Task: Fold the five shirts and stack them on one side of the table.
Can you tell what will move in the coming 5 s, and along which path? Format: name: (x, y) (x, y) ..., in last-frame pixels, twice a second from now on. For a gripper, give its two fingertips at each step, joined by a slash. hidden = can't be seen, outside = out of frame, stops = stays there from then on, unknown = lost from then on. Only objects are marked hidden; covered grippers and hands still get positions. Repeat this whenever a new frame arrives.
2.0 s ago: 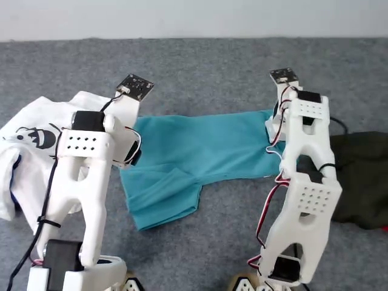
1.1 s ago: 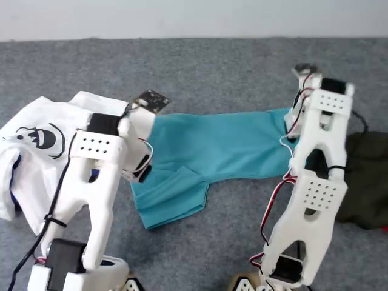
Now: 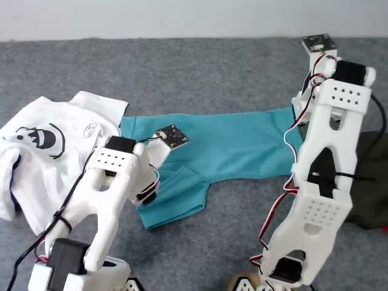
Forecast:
left gripper: (136, 182)/(145, 195) (135, 181)/(142, 193) (136, 189)/(140, 192) (131, 177)/(135, 180) (128, 174)/(132, 177) (126, 172)/(130, 175) (127, 169)/(132, 174) (132, 166)/(142, 176) (139, 167)/(151, 179) stops
right gripper: (302, 122)/(317, 124) (302, 122)/(317, 124) (302, 122)/(317, 124) (302, 122)/(317, 124) (301, 125)/(316, 127) (300, 129)/(316, 130) (297, 138)/(313, 139) (290, 158)/(307, 158) (284, 175)/(301, 174) (289, 174)/(302, 174) (293, 173)/(299, 173)

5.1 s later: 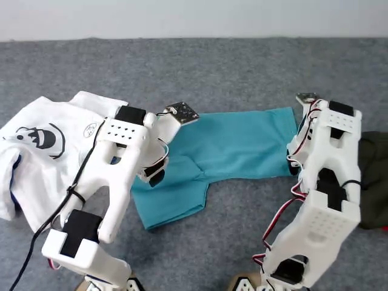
teal shirt: (204, 156) (205, 157) (205, 156) (205, 156) (206, 156) (206, 156) (206, 156) (206, 156) (206, 156) (207, 154) (210, 150)
left gripper: (140, 168)/(152, 180) (140, 169)/(152, 181) (140, 169)/(152, 181) (140, 169)/(152, 181) (153, 188)/(160, 206) (152, 206)/(156, 226) (147, 206)/(151, 224) (148, 209)/(151, 219) (150, 208)/(152, 213) (150, 194)/(153, 198) (146, 175)/(149, 179)
right gripper: (293, 173)/(298, 173) (293, 175)/(297, 175) (296, 172)/(301, 172) (300, 175)/(306, 175) (310, 169)/(324, 171) (314, 167)/(331, 169) (315, 167)/(331, 169) (312, 170)/(328, 172) (308, 173)/(324, 175) (305, 175)/(322, 177) (302, 184)/(318, 185)

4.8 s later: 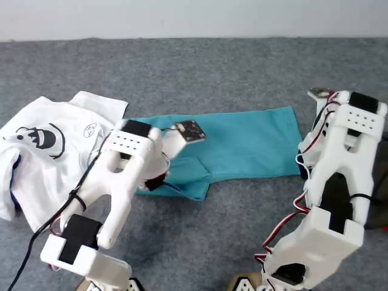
left gripper: (148, 181)/(151, 185) (144, 167)/(147, 170) (139, 160)/(142, 163) (135, 157)/(139, 160) (137, 155)/(146, 160) (118, 138)/(130, 145) (107, 143)/(121, 149) (107, 144)/(121, 151) (107, 144)/(121, 151) (108, 151)/(122, 158) (108, 155)/(122, 162)
right gripper: (304, 178)/(320, 180) (298, 192)/(315, 193) (298, 192)/(315, 193) (288, 189)/(305, 189) (263, 186)/(280, 184) (216, 181)/(230, 174) (189, 178)/(203, 169) (190, 170)/(203, 162) (191, 161)/(206, 153) (245, 152)/(261, 149) (280, 150)/(296, 150)

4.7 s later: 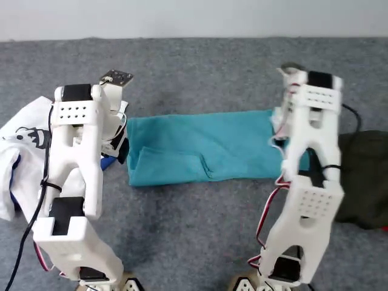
teal shirt: (215, 147) (214, 147) (214, 147) (214, 147) (200, 147) (178, 149) (172, 149) stops
left gripper: (108, 155)/(122, 162) (108, 155)/(122, 162) (108, 155)/(122, 162) (108, 155)/(122, 162) (108, 155)/(122, 162) (90, 156)/(107, 159) (70, 161)/(85, 161) (70, 161)/(85, 161) (67, 161)/(82, 161) (52, 161)/(67, 160) (44, 162)/(59, 160)
right gripper: (279, 149)/(297, 149) (281, 151)/(295, 151) (283, 153)/(292, 153) (284, 155)/(290, 155) (251, 138)/(256, 138) (175, 152)/(179, 149) (152, 160)/(156, 157) (143, 166)/(147, 163) (139, 170)/(144, 166) (148, 168)/(152, 164) (141, 177)/(145, 173)

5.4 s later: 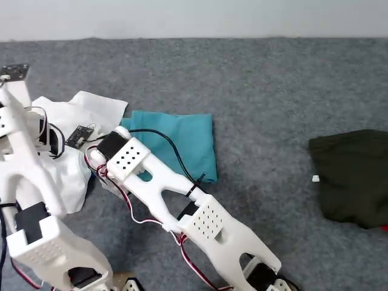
left gripper: (41, 162)/(56, 160) (41, 162)/(56, 160) (41, 161)/(55, 160) (41, 162)/(56, 160) (41, 162)/(56, 160) (41, 162)/(56, 160) (41, 162)/(56, 160) (47, 161)/(64, 159) (56, 167)/(78, 168) (69, 169)/(93, 172) (73, 173)/(98, 178)
right gripper: (126, 191)/(130, 187) (142, 163)/(146, 159) (148, 164)/(152, 161) (128, 190)/(133, 186) (132, 178)/(138, 173) (144, 160)/(151, 154) (149, 149)/(157, 142) (151, 138)/(161, 131) (186, 136)/(200, 130) (193, 154)/(206, 147) (191, 156)/(197, 152)

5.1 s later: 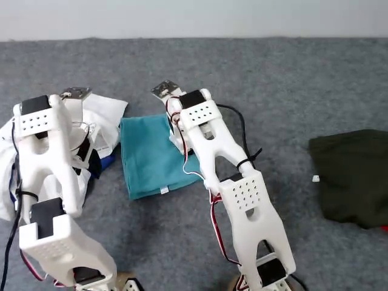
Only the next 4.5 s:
teal shirt: (166, 153) (172, 150) (230, 123) (290, 121) (336, 143) (354, 162) (360, 173) stops
right gripper: (190, 155)/(195, 152) (198, 149)/(203, 147) (257, 119)/(262, 118) (316, 121)/(321, 122) (363, 148)/(367, 152) (380, 175)/(383, 179) (377, 181)/(381, 187) (352, 161)/(361, 168) (324, 154)/(335, 160) (323, 153)/(335, 159)

